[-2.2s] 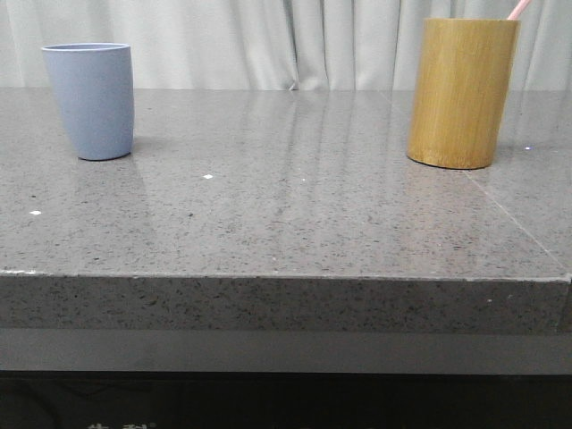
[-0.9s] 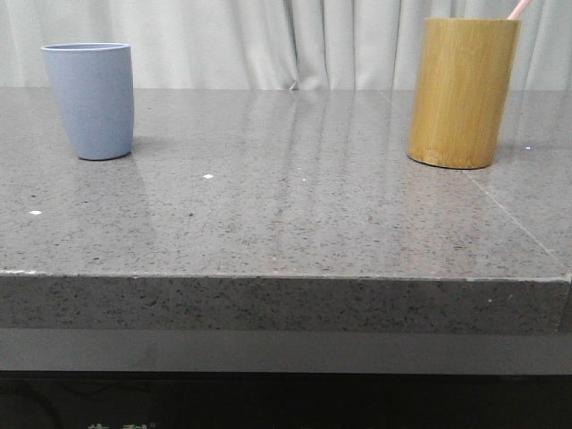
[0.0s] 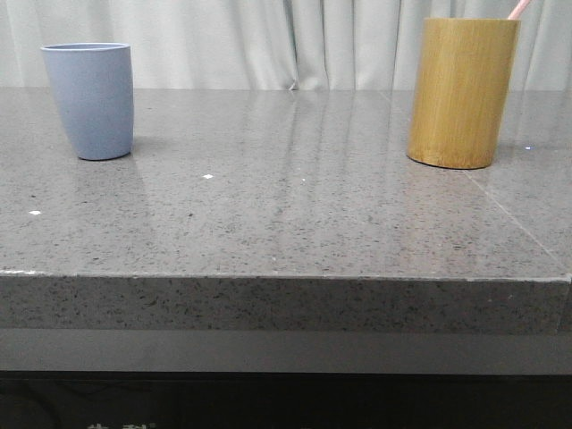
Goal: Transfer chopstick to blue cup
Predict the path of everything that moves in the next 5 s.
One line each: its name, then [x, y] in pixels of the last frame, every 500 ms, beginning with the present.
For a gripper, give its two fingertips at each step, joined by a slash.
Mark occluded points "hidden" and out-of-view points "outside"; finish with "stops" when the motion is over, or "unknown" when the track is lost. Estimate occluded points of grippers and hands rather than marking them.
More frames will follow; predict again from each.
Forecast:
blue cup: [93, 101] [93, 101] [93, 101] [93, 101] [93, 101] [93, 101] [119, 87] [208, 48] [312, 82] [306, 99] [305, 110]
black left gripper: outside outside outside outside outside [37, 68]/[82, 68] [50, 68]/[70, 69] outside [274, 47]/[291, 47] [267, 62]/[287, 62] [270, 72]/[300, 72]

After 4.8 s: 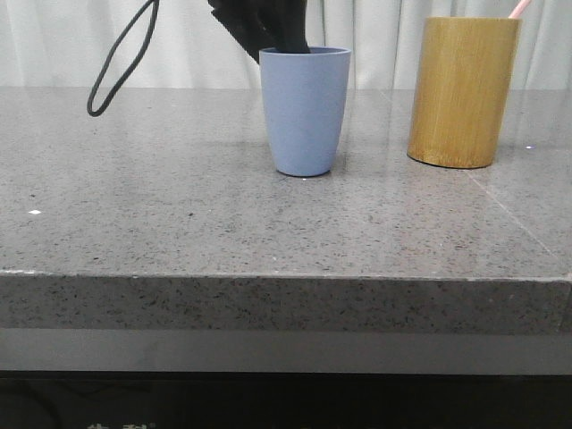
pink chopstick: [492, 52] [492, 52] [492, 52] [492, 52] [492, 52] [492, 52] [492, 49] [489, 23] hidden [314, 30] [328, 43]

